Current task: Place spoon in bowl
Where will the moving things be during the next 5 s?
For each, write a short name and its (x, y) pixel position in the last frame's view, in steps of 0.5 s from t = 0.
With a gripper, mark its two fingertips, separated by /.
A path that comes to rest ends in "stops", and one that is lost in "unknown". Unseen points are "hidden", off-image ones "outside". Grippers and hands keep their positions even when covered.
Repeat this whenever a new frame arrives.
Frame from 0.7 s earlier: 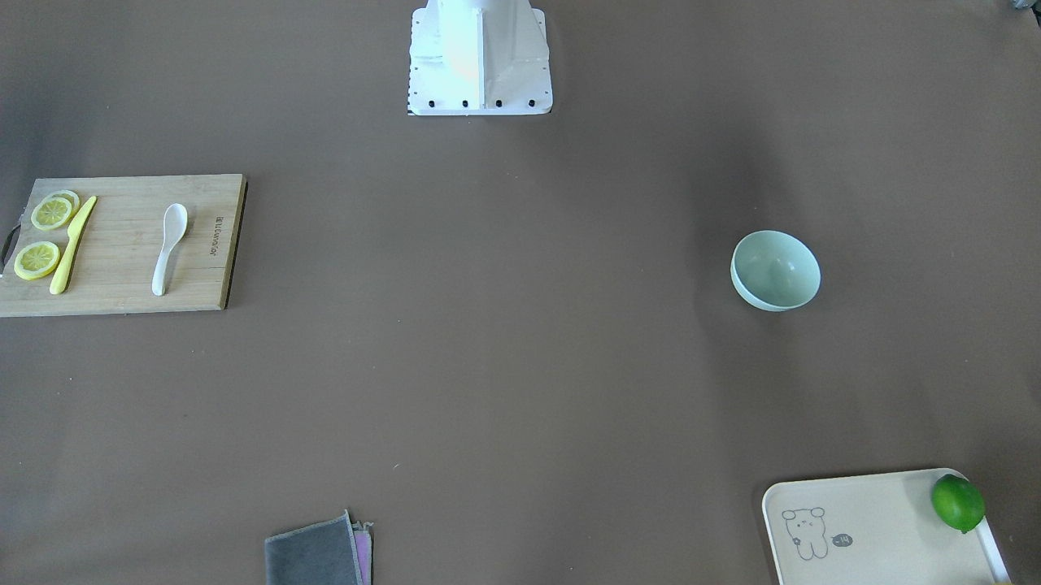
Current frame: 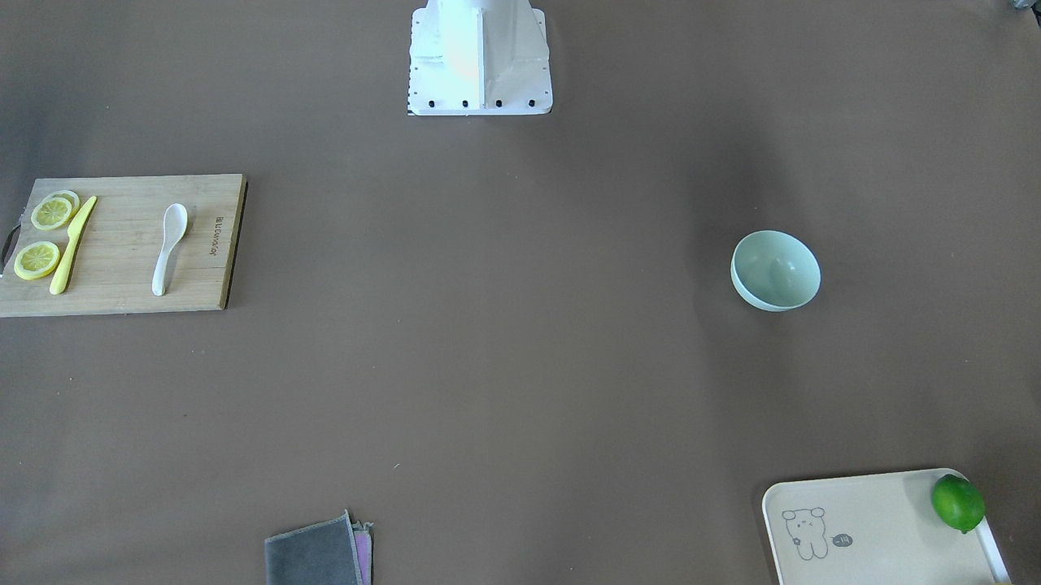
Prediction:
pale green bowl: (776, 271) (776, 271) (776, 271) (776, 271) (776, 271) (776, 271) (776, 271) (776, 271) (713, 269) (626, 259) (525, 240)
robot's left gripper: outside outside outside outside (951, 275)/(891, 266) (863, 287)/(808, 276) (841, 284)/(793, 274) (830, 287)/(796, 280) (782, 281)/(780, 280) (648, 268)/(646, 268) (559, 245)/(557, 245)
robot's right gripper: outside outside outside outside outside (34, 242)/outside (55, 241)/outside (62, 240)/(2, 258) (73, 241)/(18, 257) (144, 255)/(104, 261) (181, 257)/(150, 261)

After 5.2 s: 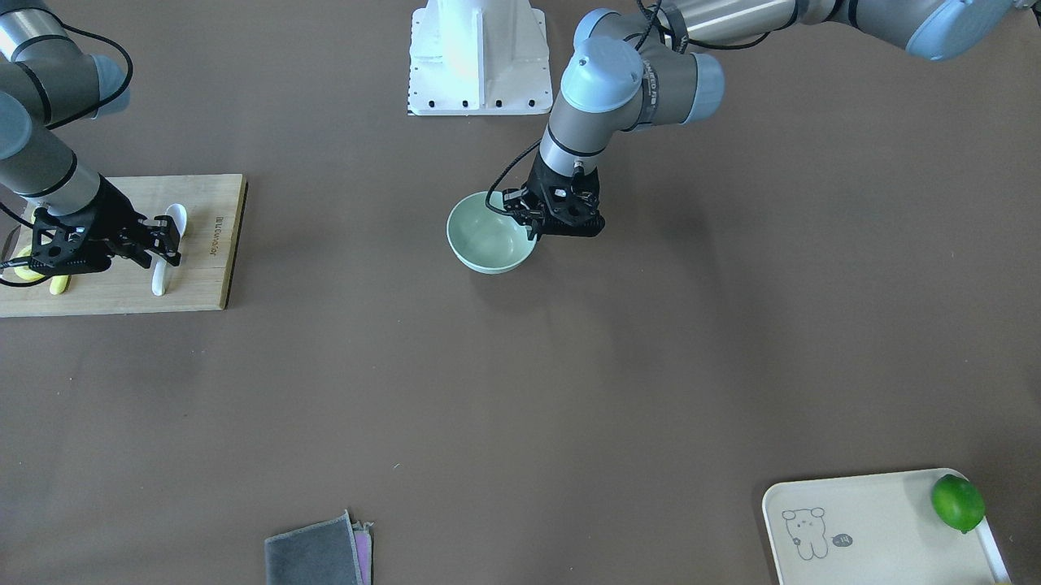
white spoon: (169, 245) (204, 249) (244, 251) (370, 238) (440, 225) (457, 236) (474, 246) stops
robot's left gripper: (537, 238)/(535, 237) (524, 224)/(510, 223) (546, 207)/(495, 202) (650, 193)/(590, 180) (761, 207)/(699, 189) (786, 213)/(723, 195) (873, 226)/(807, 208) (929, 225)/(863, 214) (974, 223)/(909, 211) (981, 223)/(918, 212) (983, 222)/(921, 212)
robot's right gripper: (181, 261)/(153, 264) (191, 259)/(181, 261) (247, 271)/(237, 272) (372, 258)/(362, 259) (462, 233)/(451, 233) (435, 254)/(394, 253) (252, 274)/(192, 276) (18, 256)/outside outside outside outside

